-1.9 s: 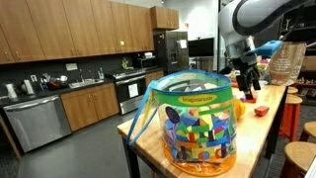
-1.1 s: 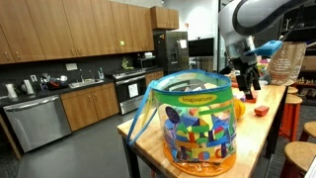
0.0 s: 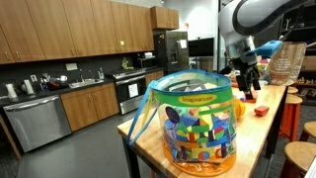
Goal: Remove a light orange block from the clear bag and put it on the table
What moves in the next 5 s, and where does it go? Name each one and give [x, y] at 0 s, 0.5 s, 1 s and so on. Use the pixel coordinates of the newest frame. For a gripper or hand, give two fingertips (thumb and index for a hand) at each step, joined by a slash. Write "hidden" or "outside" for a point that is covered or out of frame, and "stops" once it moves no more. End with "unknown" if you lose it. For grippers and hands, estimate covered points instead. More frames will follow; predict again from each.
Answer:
robot gripper: [249, 99]/[258, 90] [250, 98]/[258, 90] [247, 87]/[255, 78] [237, 67]/[247, 62] [222, 55]/[233, 51] [203, 55]/[212, 52] [199, 57]/[207, 54] [193, 70]/[201, 64] [187, 83]/[196, 74] [185, 94]/[193, 84] [186, 105]/[194, 93]

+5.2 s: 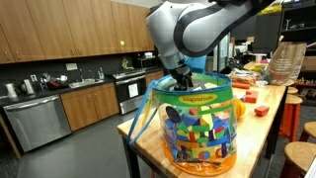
robot gripper: [187, 108]/[196, 97] [187, 110]/[195, 98] [185, 111]/[193, 99] [181, 118]/[189, 106] [182, 125]/[190, 114] [181, 125]/[189, 114] [180, 125]/[188, 115] stops
person's hand: outside [31, 141]/[28, 146] [111, 120]/[108, 125] [143, 98]/[142, 102] outside outside outside outside outside outside outside

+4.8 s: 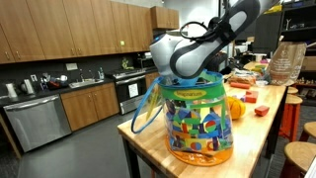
robot gripper: [178, 126]/[188, 116] [178, 126]/[189, 117] [179, 126]/[189, 116] [179, 125]/[190, 116] [180, 125]/[190, 116] [180, 125]/[190, 116] [180, 121]/[191, 112] [179, 110]/[192, 103] [175, 111]/[192, 106] [172, 113]/[191, 108] [170, 114]/[192, 110]
person's hand: outside outside outside outside outside outside outside [207, 60]/[205, 63] [202, 59]/[201, 62] [198, 58]/[197, 61] [196, 58]/[194, 60]

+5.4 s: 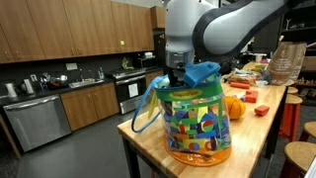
robot gripper: [170, 115]/[193, 111] [171, 106]/[194, 105] [170, 102]/[192, 102] [169, 102]/[192, 103] [169, 102]/[192, 103] [169, 102]/[192, 103] [167, 106]/[189, 106] [165, 111]/[186, 111] [165, 113]/[186, 112] [164, 114]/[185, 112] [161, 115]/[181, 113]

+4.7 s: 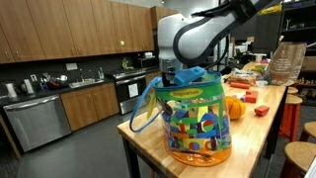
light orange block: hidden hidden hidden hidden hidden hidden hidden [168, 100] hidden [173, 80] [178, 69]
clear toy block bag: [188, 117] [184, 116] [183, 116] [181, 116] [180, 116] [179, 115] stops
robot gripper: [163, 114]/[184, 112] [159, 115]/[180, 113] [157, 115]/[177, 113] [156, 116]/[175, 114] [156, 121]/[173, 118] [158, 124]/[168, 121] [160, 120]/[167, 117] [163, 107]/[169, 105] [166, 94]/[172, 92] [168, 82]/[174, 79] [173, 72]/[179, 69]

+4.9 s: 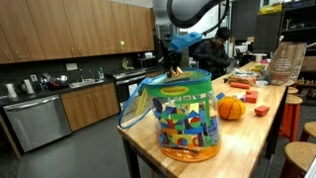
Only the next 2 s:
light orange block: [175, 72] [187, 62] [204, 62] [210, 69] [214, 77]
robot gripper: [170, 75]/[176, 72] [181, 64]/[188, 61] [198, 65]/[204, 62] [205, 72]/[210, 69] [209, 79]/[214, 76]

